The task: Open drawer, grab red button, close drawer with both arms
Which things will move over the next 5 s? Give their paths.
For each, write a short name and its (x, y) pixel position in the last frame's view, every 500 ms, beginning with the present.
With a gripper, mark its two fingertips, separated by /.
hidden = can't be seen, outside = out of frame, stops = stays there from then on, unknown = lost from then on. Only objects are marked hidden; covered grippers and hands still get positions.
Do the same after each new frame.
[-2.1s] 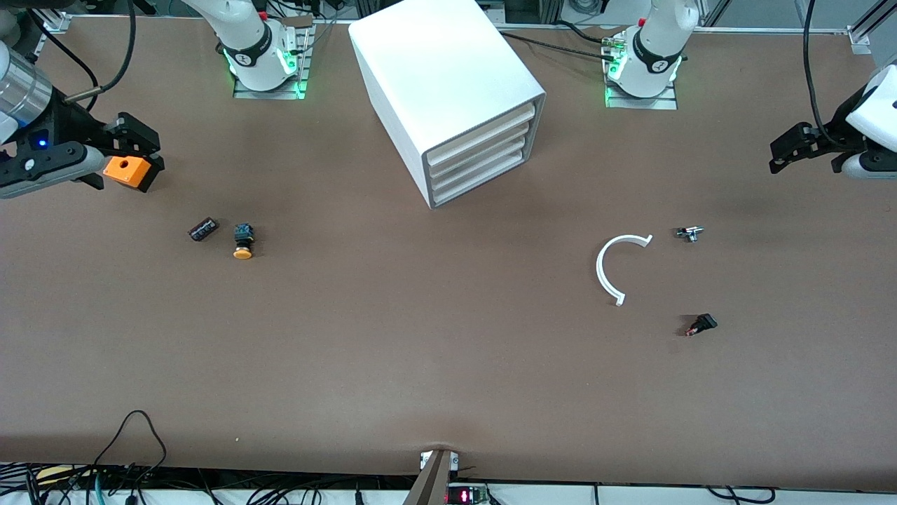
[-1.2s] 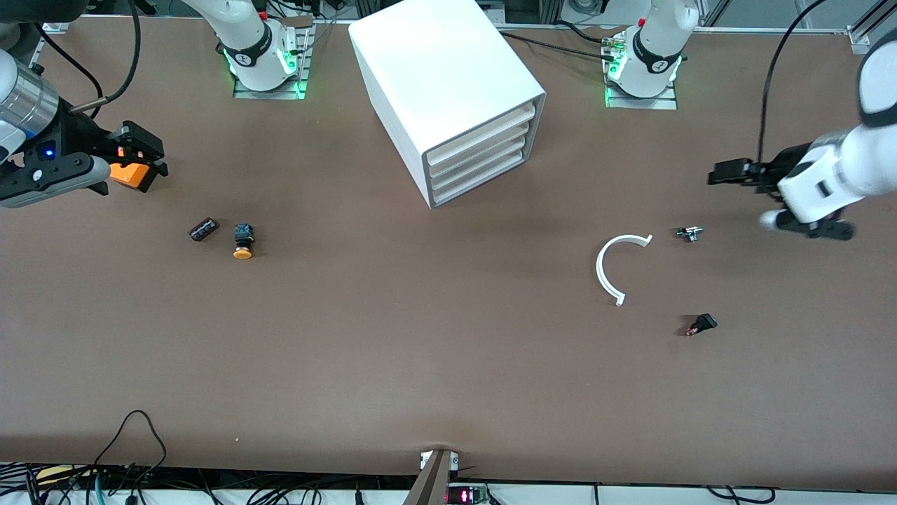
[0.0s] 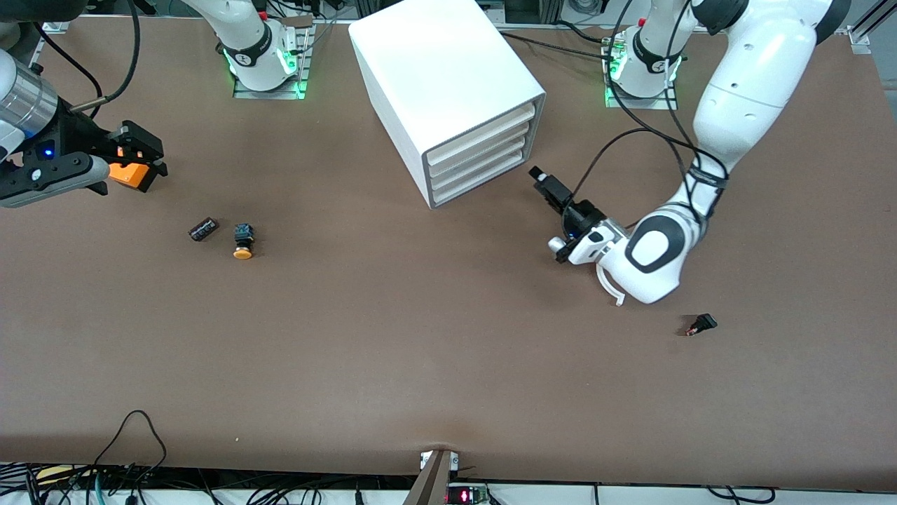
white drawer: (468, 136) (468, 136) (468, 136) (470, 139) (472, 142) (474, 146) (484, 157) (494, 168) stops
red push button: hidden hidden hidden hidden hidden (457, 153) (471, 166) (484, 177) stops
robot's left gripper: (533, 170)/(538, 182) (501, 158)/(500, 170) (470, 145)/(470, 156) (467, 147)/(467, 149) (469, 151)/(469, 152) (474, 161)/(475, 163) (490, 181)/(491, 182) (502, 193)/(502, 195) (518, 193)/(520, 199) (559, 210)/(565, 220) (630, 224)/(645, 240)
robot's right gripper: (107, 190)/(162, 173) (106, 190)/(161, 173) (106, 190)/(161, 173) (102, 193)/(158, 176) (110, 214)/(165, 197) (134, 206)/(185, 188) (167, 210)/(215, 189) (228, 219)/(275, 201) (298, 216)/(346, 206) (325, 210)/(373, 205) (405, 185)/(450, 191)

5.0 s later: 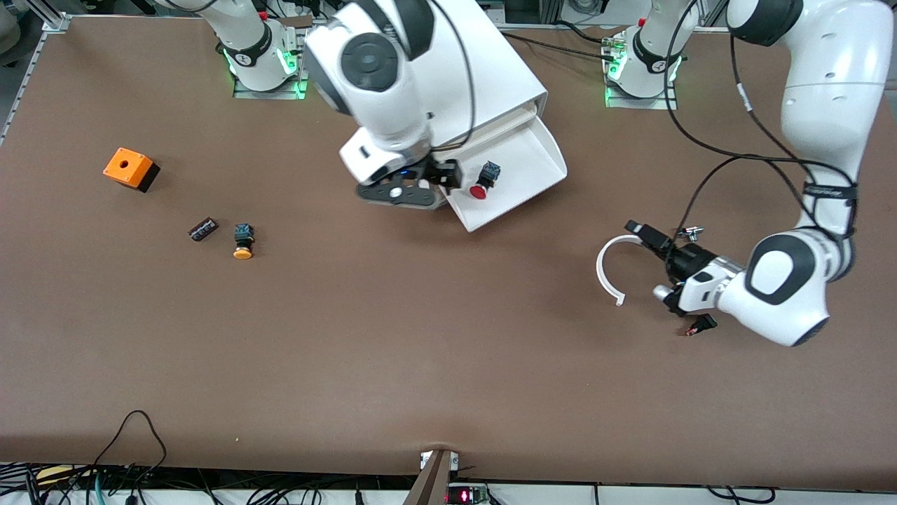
white drawer: (495, 170) (495, 170) (495, 170) (495, 170) (495, 170) (495, 170) (495, 170) (495, 170) (495, 170) (482, 154) (468, 136)
red push button: (485, 180) hidden hidden hidden hidden hidden hidden (327, 221) (216, 248) (162, 263) (160, 260)
robot's left gripper: (627, 224)/(642, 239) (678, 221)/(703, 243) (733, 211)/(772, 236) (757, 213)/(806, 226) (765, 213)/(816, 221) (772, 228)/(824, 234) (696, 238)/(742, 235) (581, 245)/(620, 231) (533, 227)/(568, 211) (503, 193)/(537, 176) (480, 163)/(513, 145)
robot's right gripper: (402, 186)/(446, 192) (457, 174)/(498, 184) (469, 178)/(506, 188) (470, 182)/(502, 191) (475, 188)/(493, 193) (478, 187)/(492, 191) (429, 204)/(445, 206) (311, 219)/(328, 216) (201, 251)/(217, 244) (153, 272)/(167, 265) (151, 268)/(165, 261)

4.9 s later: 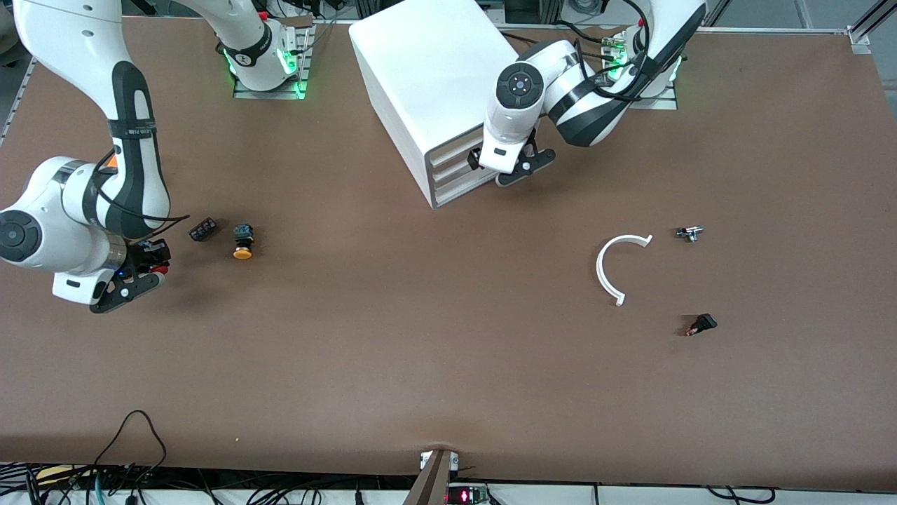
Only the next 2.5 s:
robot's left gripper: (482, 165)/(515, 148) (480, 163)/(512, 145) (525, 215)/(562, 201) (607, 239)/(648, 234) (697, 222)/(745, 219) (760, 175)/(812, 169)
robot's right gripper: (150, 269)/(163, 262) (159, 261)/(172, 255) (150, 267)/(181, 252) (165, 274)/(201, 258) (159, 250)/(201, 234) (132, 221)/(179, 199)

